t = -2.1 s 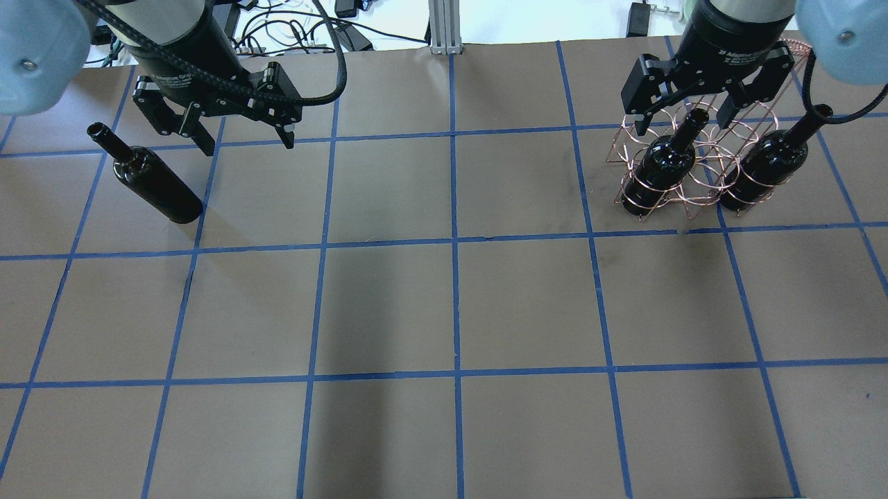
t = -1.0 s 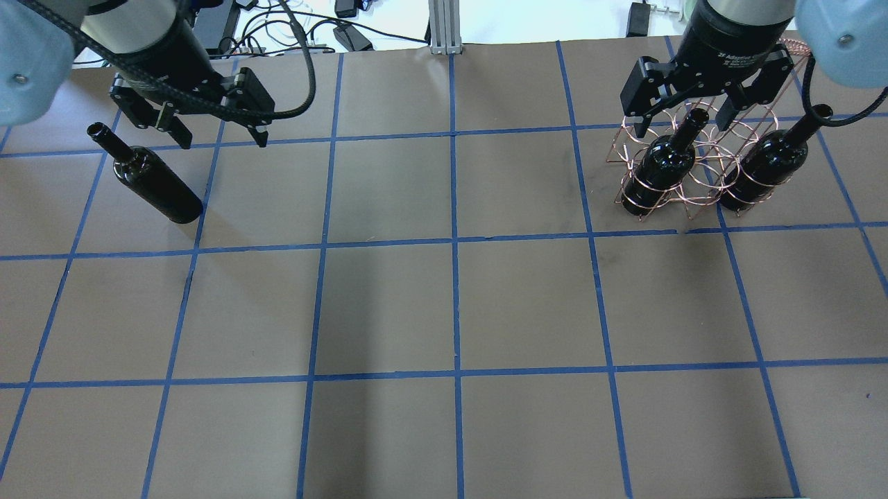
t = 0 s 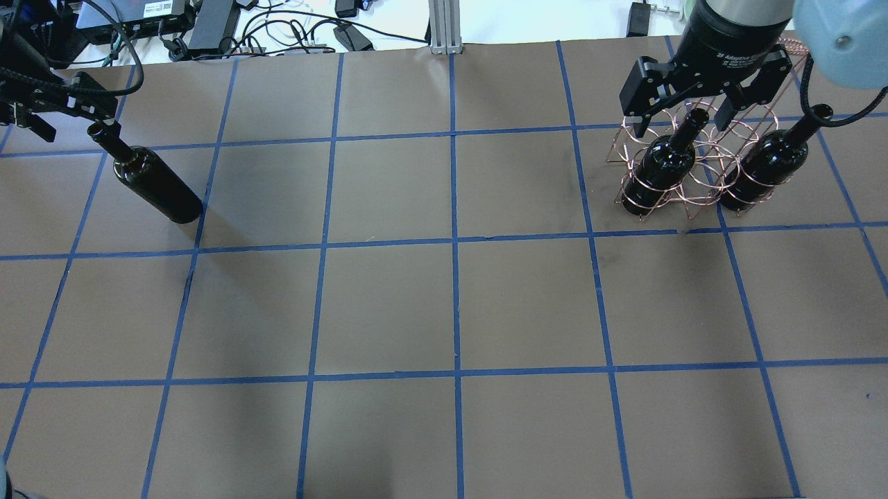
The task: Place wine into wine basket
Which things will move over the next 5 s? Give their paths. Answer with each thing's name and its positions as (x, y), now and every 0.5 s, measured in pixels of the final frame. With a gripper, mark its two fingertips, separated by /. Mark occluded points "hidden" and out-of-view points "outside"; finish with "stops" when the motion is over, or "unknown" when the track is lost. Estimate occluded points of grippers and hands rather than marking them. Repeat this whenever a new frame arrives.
dark wine bottle: (153, 179) (153, 179) (153, 179) (153, 179) (153, 179) (153, 179) (201, 158) (285, 182) (356, 231) (391, 263) (410, 280)
robot's left gripper: (55, 136)/(116, 131) (62, 146)/(118, 142) (80, 150)/(132, 147) (91, 152)/(130, 149) (98, 151)/(127, 149) (104, 151)/(123, 149) (150, 129)/(170, 128) (250, 154)/(272, 149) (350, 222)/(371, 212) (389, 261)/(409, 249) (404, 269)/(424, 258)

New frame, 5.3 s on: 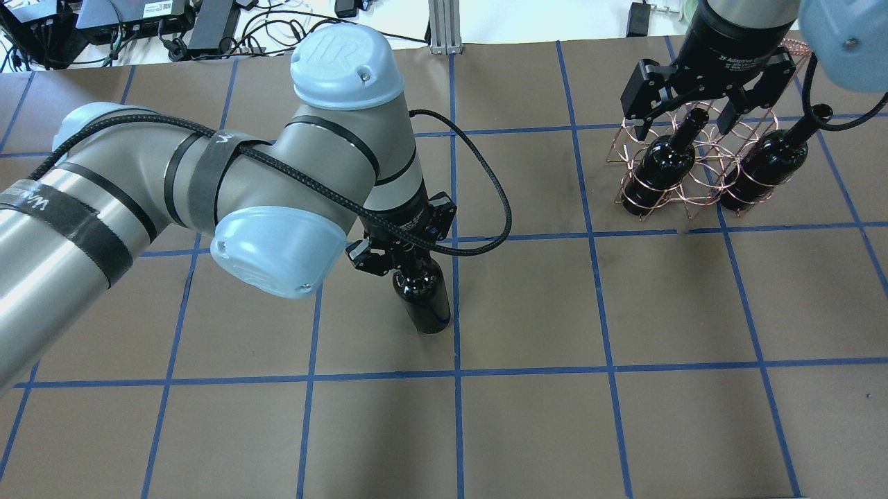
dark wine bottle: (422, 290) (428, 296) (433, 305) stops
robot's left gripper: (405, 271)/(424, 259) (413, 279)/(432, 267) (414, 282)/(435, 270) (391, 273)/(439, 246) (283, 181)/(343, 166) (125, 135)/(187, 130) (115, 139)/(177, 136) (107, 142)/(177, 141) (86, 149)/(163, 152) (98, 158)/(173, 161) (101, 162)/(176, 166)
robot's right gripper: (642, 134)/(718, 128) (642, 133)/(719, 127) (642, 132)/(719, 126) (642, 133)/(718, 127) (645, 129)/(722, 121) (600, 149)/(674, 135) (501, 185)/(572, 168) (427, 229)/(500, 213) (410, 260)/(479, 246) (407, 275)/(473, 262) (399, 277)/(464, 266)

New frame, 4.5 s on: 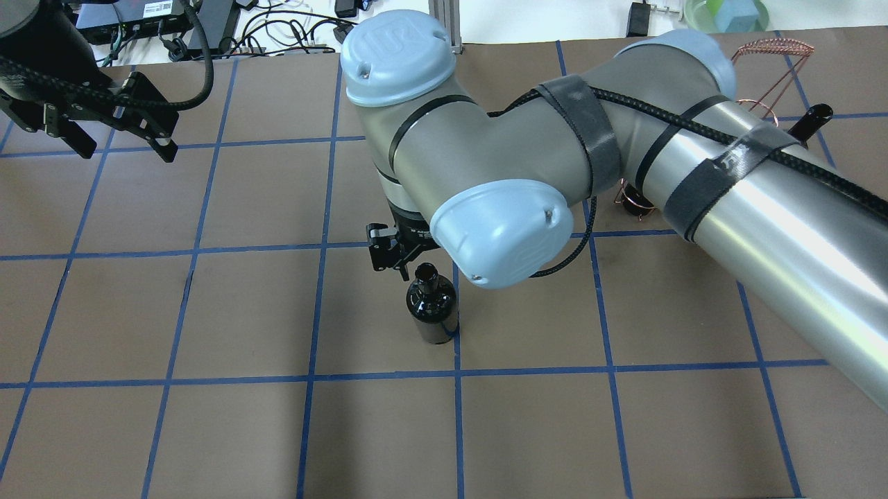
dark wine bottle: (433, 304) (433, 304) (433, 304) (433, 304) (433, 304) (434, 300) (438, 287) (470, 269) (567, 242) (664, 216) (753, 187)
robot's left gripper: (97, 157)/(173, 160) (100, 162)/(175, 166) (103, 163)/(178, 166) (103, 163)/(178, 166) (103, 163)/(178, 166) (103, 163)/(178, 166) (103, 164)/(178, 167) (102, 163)/(177, 166) (108, 164)/(182, 165) (164, 158)/(241, 154) (229, 156)/(306, 153)
robot's right gripper: (408, 275)/(474, 262) (399, 277)/(464, 265) (398, 283)/(457, 273) (398, 288)/(450, 281) (408, 293)/(447, 288) (413, 294)/(442, 290) (418, 290)/(441, 286) (448, 246)/(471, 242) (552, 187)/(576, 182) (697, 173)/(721, 164) (835, 157)/(857, 147)

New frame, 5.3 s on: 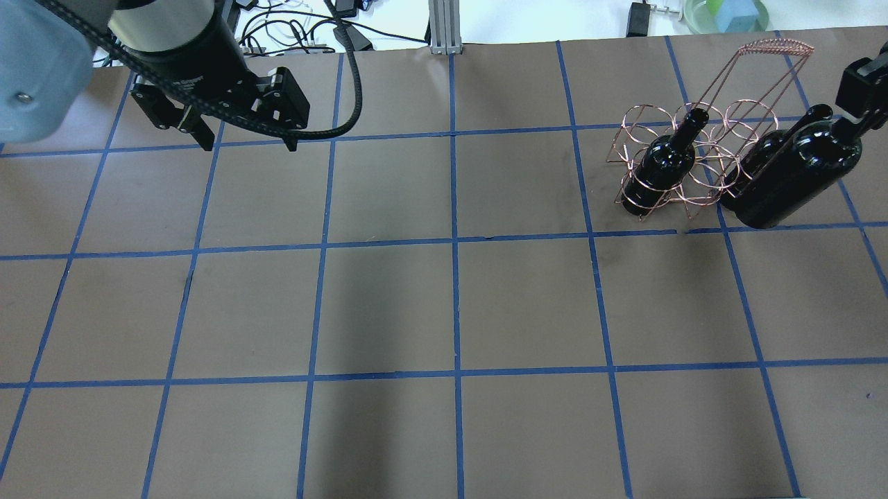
dark wine bottle: (803, 168) (776, 142) (752, 119) (749, 123) (747, 129) (744, 137) (739, 142) (733, 148) (727, 153) (721, 158) (717, 160)
robot's left gripper: (212, 144)/(289, 144) (185, 140)/(260, 140) (185, 144)/(260, 143) (186, 148)/(261, 148) stops
robot's right gripper: (845, 131)/(868, 121) (807, 104)/(828, 94) (784, 85)/(805, 75) (780, 85)/(800, 76) (777, 97)/(796, 87) (775, 101)/(794, 92) (768, 107)/(785, 97) (760, 113)/(777, 103) (755, 118)/(772, 109) (750, 127)/(766, 119) (747, 132)/(763, 124)

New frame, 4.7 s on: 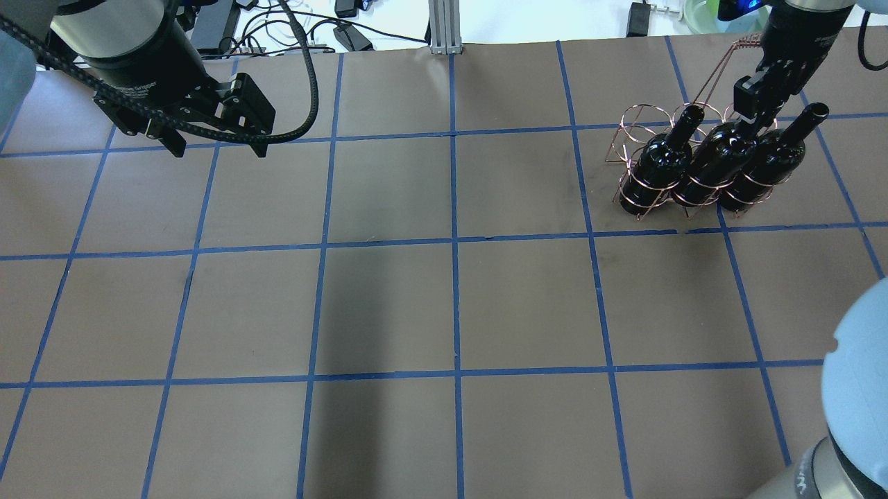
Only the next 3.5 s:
robot's right gripper: (748, 130)/(764, 121) (747, 134)/(762, 125) (746, 141)/(761, 133) (748, 142)/(774, 127) (763, 120)/(815, 91) (750, 94)/(824, 74) (659, 101)/(739, 93) (627, 119)/(705, 111)

